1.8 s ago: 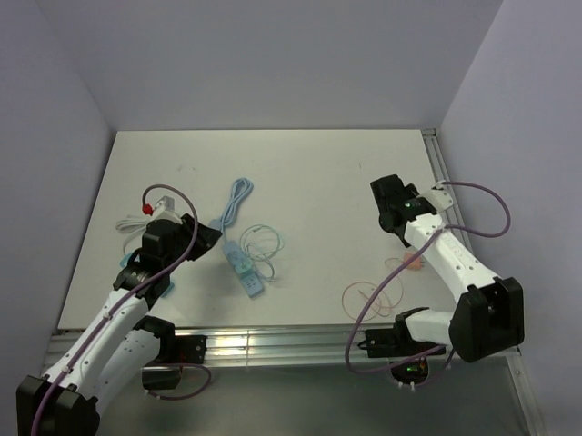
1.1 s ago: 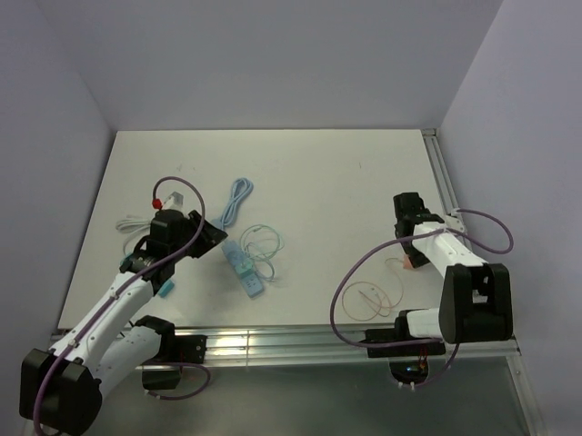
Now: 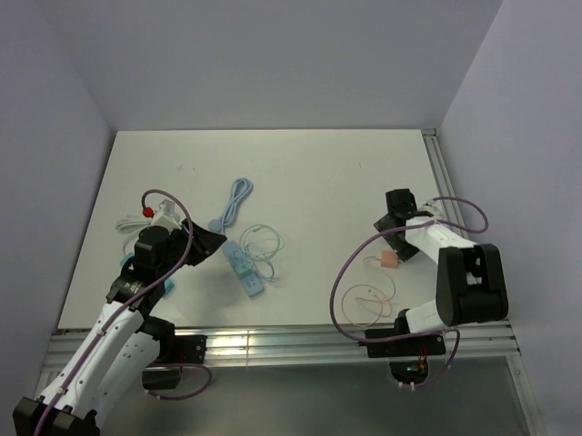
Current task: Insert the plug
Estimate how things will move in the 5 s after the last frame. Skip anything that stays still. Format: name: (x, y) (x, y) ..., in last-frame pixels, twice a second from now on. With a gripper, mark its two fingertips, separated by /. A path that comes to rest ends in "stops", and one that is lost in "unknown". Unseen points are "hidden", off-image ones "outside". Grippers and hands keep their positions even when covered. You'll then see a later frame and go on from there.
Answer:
orange charger plug: (389, 260) (379, 255) (379, 255) (377, 255) (376, 255) (376, 255) hidden hidden (277, 265) (277, 286) hidden
robot's left gripper: (216, 242)/(224, 237) (214, 243)/(222, 238) (213, 243)/(223, 238) (212, 241)/(222, 237) (213, 242)/(223, 237) (213, 243)/(223, 239) (211, 242)/(222, 237) (237, 238)/(244, 238) (250, 241)/(259, 241) (257, 265)/(268, 265) (265, 273)/(274, 275)
robot's right gripper: (384, 233)/(401, 254) (328, 205)/(353, 215) (370, 223)/(390, 243) (374, 230)/(391, 254) (375, 233)/(389, 259) (369, 245)/(381, 266) (360, 239)/(370, 249) (302, 222)/(313, 222) (272, 272)/(281, 260) (271, 289)/(279, 274) (268, 287)/(275, 271)

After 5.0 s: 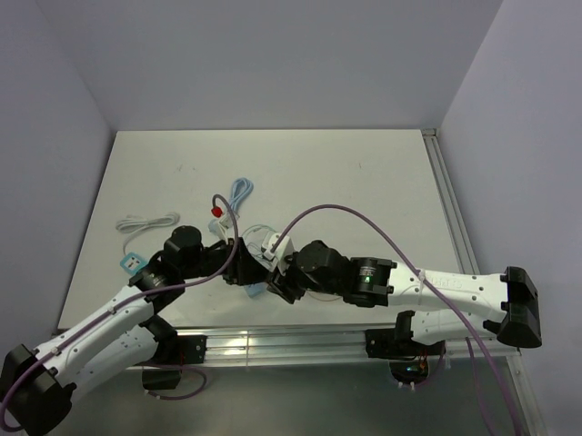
orange charger plug: hidden hidden (270, 258) (258, 241) (254, 239) (254, 242) (254, 243) (254, 242) (258, 241) (262, 260) (258, 273)
robot's left gripper: (265, 273)/(274, 275) (272, 274)/(275, 275) (258, 249)/(261, 251) (248, 238)/(249, 241) (250, 239)/(250, 242) (249, 239)/(249, 242) (250, 242)/(249, 245) (250, 241)/(249, 245) (243, 231)/(246, 232) (204, 240)/(213, 235) (201, 243)/(209, 238)
robot's right gripper: (268, 287)/(275, 271) (271, 286)/(279, 269) (280, 267)/(302, 248) (275, 262)/(286, 258) (265, 257)/(276, 249) (261, 253)/(269, 244) (261, 246)/(267, 239) (256, 245)/(260, 240) (260, 239)/(265, 236) (270, 264)/(277, 258) (255, 273)/(263, 267)

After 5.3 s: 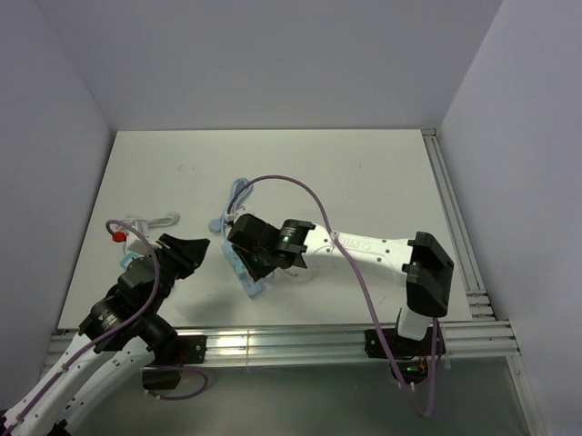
robot's right gripper: (252, 273)/(260, 267) (247, 275)/(255, 270) (250, 281)/(257, 275) stops

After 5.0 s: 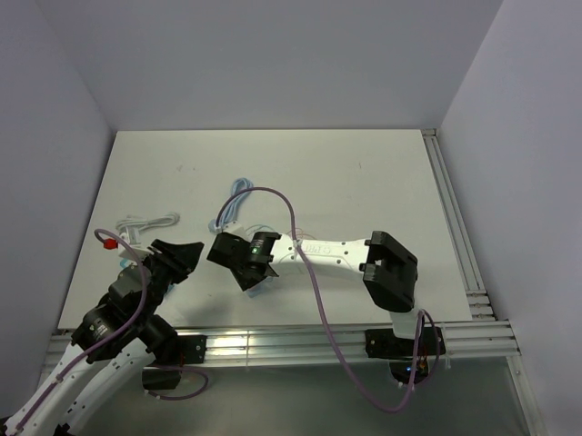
robot's left gripper: (193, 247)/(200, 242) (192, 248)/(199, 243) (191, 249)/(198, 244) (192, 249)/(198, 244) (193, 249)/(199, 244) (184, 251)/(192, 244) (172, 257)/(178, 246) stops
robot's right gripper: (247, 282)/(255, 277) (246, 281)/(254, 276) (247, 281)/(255, 276) (246, 282)/(254, 277) (247, 281)/(255, 276) (246, 283)/(254, 278) (246, 282)/(254, 277) (245, 285)/(253, 280) (244, 285)/(253, 280) (242, 282)/(251, 277) (251, 296)/(275, 280)

